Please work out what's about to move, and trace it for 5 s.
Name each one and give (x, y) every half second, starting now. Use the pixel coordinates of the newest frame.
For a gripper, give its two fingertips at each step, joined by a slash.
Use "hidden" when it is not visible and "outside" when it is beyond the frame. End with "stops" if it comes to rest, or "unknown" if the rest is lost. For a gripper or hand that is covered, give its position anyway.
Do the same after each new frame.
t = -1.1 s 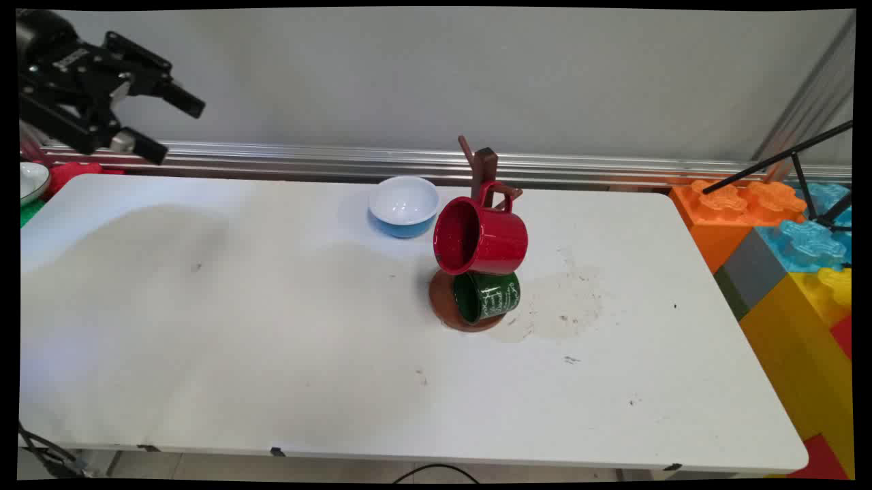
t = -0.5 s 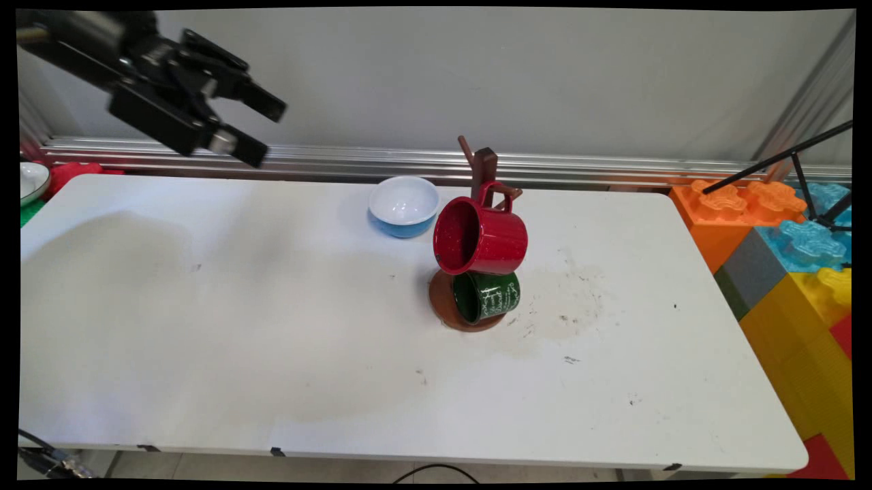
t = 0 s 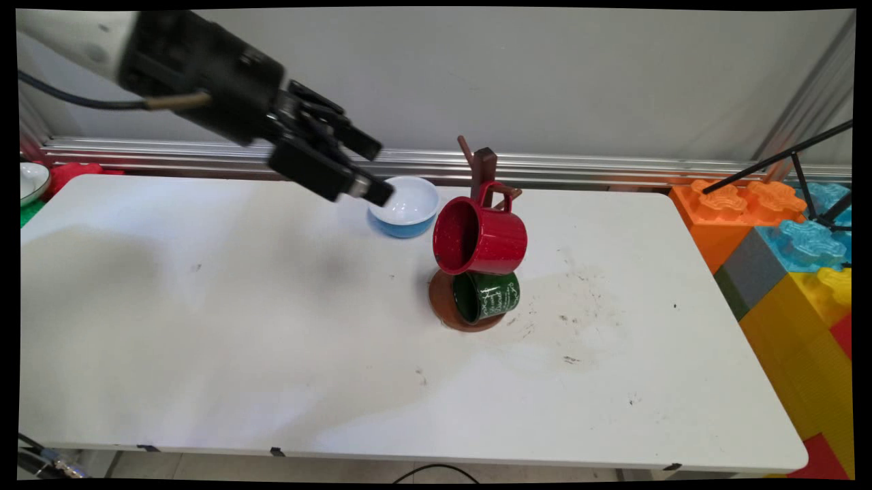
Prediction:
red mug: (481, 233) (481, 233) (481, 233) (481, 233) (481, 233) (483, 233) (493, 233) (505, 231) (496, 234) (460, 227) (414, 208)
black two-finger gripper: (390, 196)/(379, 151) (446, 238)/(421, 194) (482, 258)/(455, 219) (513, 271)/(483, 236) (531, 276)/(498, 241) (537, 275)/(507, 245) (530, 264)/(519, 252) (541, 262)/(533, 252) (532, 270)/(525, 259) (489, 269)/(487, 257) (435, 254)/(435, 242)

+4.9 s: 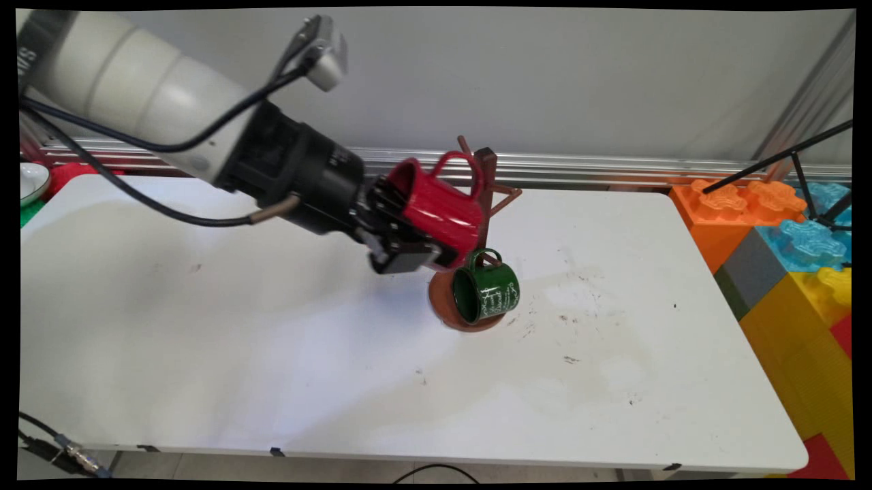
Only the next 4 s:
red mug: (429, 212) (374, 197) (342, 195) (339, 209) (347, 226) (352, 235) (356, 244) (355, 249) (354, 254)
black two-finger gripper: (452, 259)/(452, 246) (387, 241)/(388, 231) (347, 235)/(349, 227) (340, 247)/(341, 239) (345, 260)/(346, 252) (348, 267)/(349, 260) (352, 274)/(352, 267) (359, 282)/(353, 264) (367, 291)/(354, 260)

